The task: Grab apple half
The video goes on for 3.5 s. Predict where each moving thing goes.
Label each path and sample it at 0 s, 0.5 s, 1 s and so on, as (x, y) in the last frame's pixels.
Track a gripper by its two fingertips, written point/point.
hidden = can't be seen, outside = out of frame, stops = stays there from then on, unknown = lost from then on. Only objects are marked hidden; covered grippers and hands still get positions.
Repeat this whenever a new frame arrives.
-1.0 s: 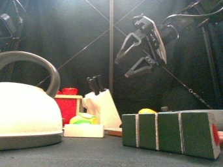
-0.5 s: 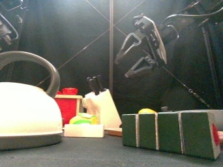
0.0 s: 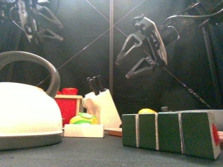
robot's left gripper: (63, 43)/(64, 27) (61, 73)/(68, 67) (56, 79)/(63, 76) (51, 80)/(61, 76) (50, 81)/(61, 79) (53, 86)/(63, 84) (53, 92)/(64, 91) (50, 95)/(61, 94)
robot's right gripper: (120, 58)/(129, 72) (121, 60)/(130, 74) (121, 61)/(131, 74) (121, 61)/(131, 75) (121, 63)/(131, 76) stops

